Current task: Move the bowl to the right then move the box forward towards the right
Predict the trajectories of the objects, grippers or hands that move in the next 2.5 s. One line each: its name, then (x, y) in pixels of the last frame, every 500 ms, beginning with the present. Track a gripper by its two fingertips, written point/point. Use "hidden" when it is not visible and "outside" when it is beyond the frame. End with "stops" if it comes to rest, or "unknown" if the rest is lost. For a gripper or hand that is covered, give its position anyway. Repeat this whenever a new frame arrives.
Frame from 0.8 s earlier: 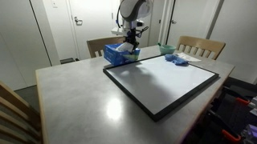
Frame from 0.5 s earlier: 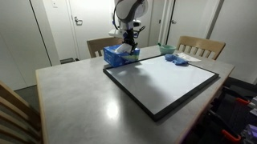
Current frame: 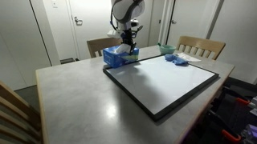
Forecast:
gripper: (131, 55)/(131, 55) (131, 54)/(130, 54) (130, 56)/(130, 56) (129, 56)/(127, 55) (127, 51)/(121, 49) (120, 40)/(109, 37)

